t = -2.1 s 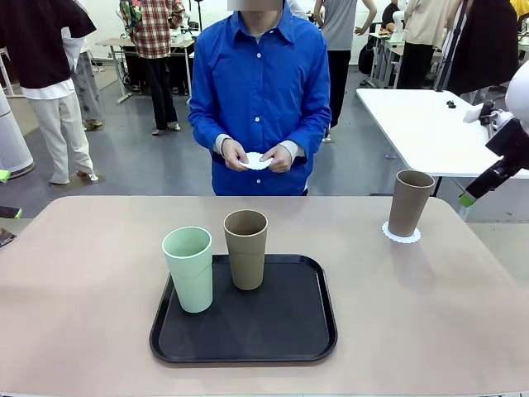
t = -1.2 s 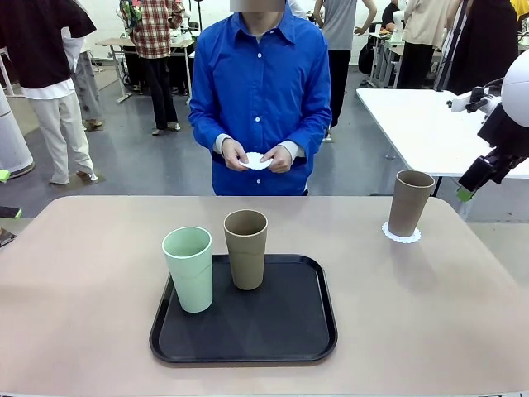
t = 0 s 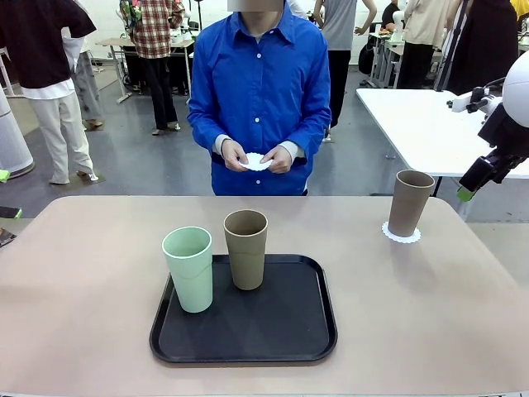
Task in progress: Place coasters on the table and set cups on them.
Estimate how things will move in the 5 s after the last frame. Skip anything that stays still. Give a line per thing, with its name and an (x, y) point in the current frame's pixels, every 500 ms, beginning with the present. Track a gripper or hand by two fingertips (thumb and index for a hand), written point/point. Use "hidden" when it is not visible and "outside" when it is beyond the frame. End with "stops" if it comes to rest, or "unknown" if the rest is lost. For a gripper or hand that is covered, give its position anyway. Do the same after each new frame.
white scalloped coaster: (255, 161) (254, 161) (254, 162) (254, 163) (254, 164) (254, 165) (226, 161) (144, 198) (90, 234) stops
white scalloped coaster: (255, 162) (255, 162) (255, 163) (255, 164) (255, 164) (255, 165) (255, 161) (256, 159) (257, 159) (251, 163) (238, 165)
hand on the left: (246, 162)/(246, 170) (246, 163)/(246, 170) (246, 163)/(246, 170) (246, 164)/(246, 171) (247, 165)/(248, 171) (247, 165)/(249, 171) (213, 160)/(222, 166) (134, 194)/(130, 195) (98, 220)/(84, 216) (162, 192)/(155, 192) (230, 164)/(234, 170)
hand on the right: (261, 161)/(269, 168) (261, 161)/(268, 168) (260, 162)/(268, 168) (262, 162)/(266, 169) (263, 163)/(263, 171) (265, 164)/(260, 172) (264, 161)/(259, 167) (264, 158)/(258, 164) (265, 159)/(258, 164) (260, 162)/(254, 167) (248, 164)/(239, 169)
robot's right gripper: (492, 181)/(462, 197) (492, 181)/(462, 197) (513, 205)/(487, 210) (509, 206)/(510, 185) (527, 223)/outside outside stops

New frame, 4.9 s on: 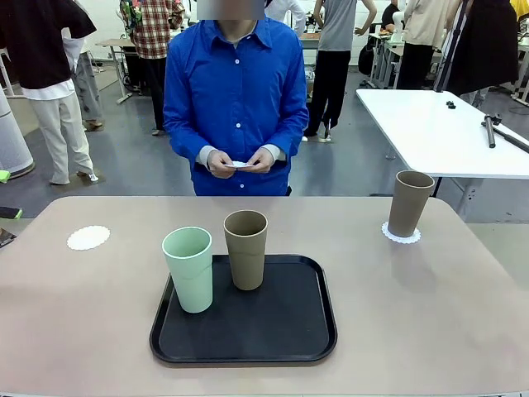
white scalloped coaster: (238, 165) (236, 165) (242, 164) (253, 164) (258, 163) stops
hand on the left: (231, 164)/(234, 170) (229, 164)/(233, 170) (235, 164)/(238, 170) (245, 164)/(248, 170) (250, 163)/(252, 169) stops
hand on the right: (248, 164)/(240, 169) (246, 164)/(237, 169) (250, 164)/(245, 170) (259, 163)/(258, 170) (262, 161)/(264, 168) stops
robot's left gripper: (9, 180)/(21, 213) (10, 176)/(21, 202) (50, 183)/(56, 178) (100, 213)/(103, 190) (111, 240)/(117, 216) (111, 237)/(117, 214) (123, 236)/(139, 210) (108, 243)/(133, 220) (127, 254)/(145, 231) (138, 268)/(156, 243) (137, 267)/(155, 243)

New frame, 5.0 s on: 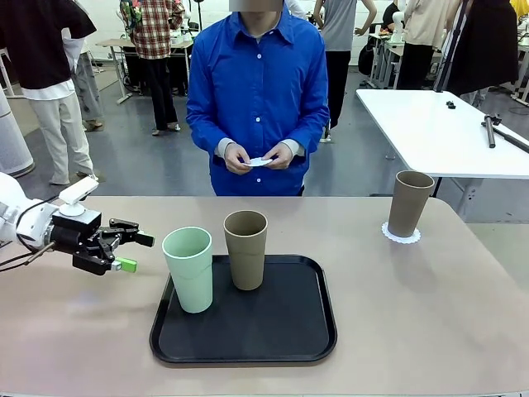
light green cup: (190, 270) (190, 270) (190, 270) (190, 270) (190, 270) (190, 270) (190, 270) (192, 271) (193, 270) (178, 242) (149, 179)
robot's left gripper: (137, 267)/(155, 243) (141, 277)/(161, 253) (150, 276)/(168, 250) (160, 281)/(178, 256) (165, 285)/(184, 259) (174, 291)/(194, 265) (182, 298)/(202, 272) (193, 301)/(210, 278) (194, 301)/(212, 278) (177, 279)/(195, 255) (151, 211)/(170, 190)

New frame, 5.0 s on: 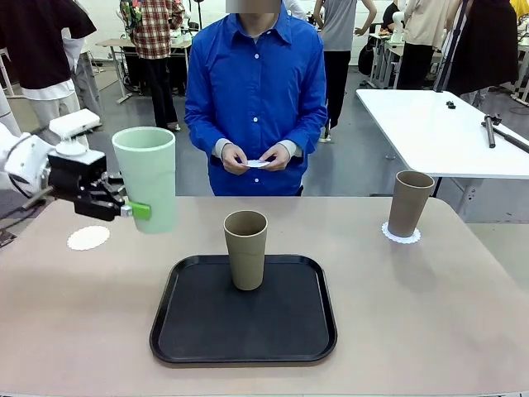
light green cup: (149, 179) (146, 168) (137, 170) (79, 160) (37, 146) (39, 145) (39, 146) (51, 163) (61, 179) (75, 195) (73, 201)
robot's left gripper: (151, 211)/(170, 190) (150, 204)/(170, 183) (140, 203)/(157, 183) (85, 188)/(98, 170) (51, 170)/(56, 158) (53, 166)/(56, 155) (53, 167)/(55, 157) (61, 186)/(71, 173) (71, 201)/(82, 187) (83, 215)/(92, 202) (80, 220)/(90, 207)

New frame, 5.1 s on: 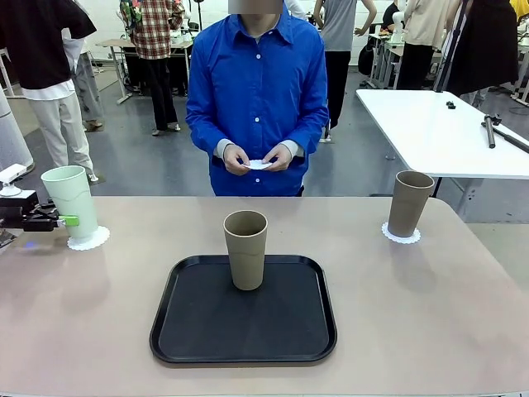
robot's left gripper: (80, 220)/(90, 207) (83, 225)/(94, 211) (85, 228)/(96, 213) (85, 230)/(96, 215) (82, 233)/(96, 216) (81, 236)/(96, 218) (81, 236)/(95, 219) (78, 237)/(94, 220) (75, 236)/(89, 218) (68, 236)/(84, 219) (50, 230)/(65, 212)

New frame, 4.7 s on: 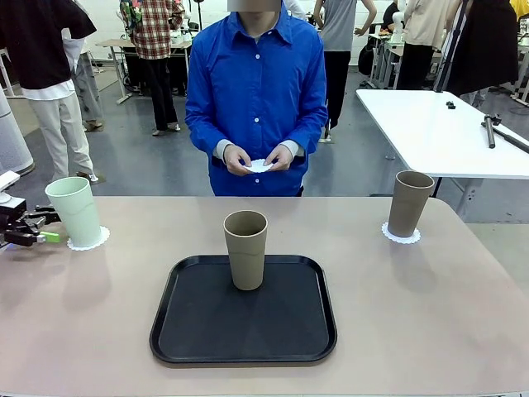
robot's left gripper: (61, 237)/(77, 219) (38, 212)/(47, 194) (3, 192)/(1, 171) outside (11, 222)/(18, 197) (7, 217)/(14, 192) (8, 217)/(15, 192) (8, 217)/(15, 192) (2, 231)/outside outside outside

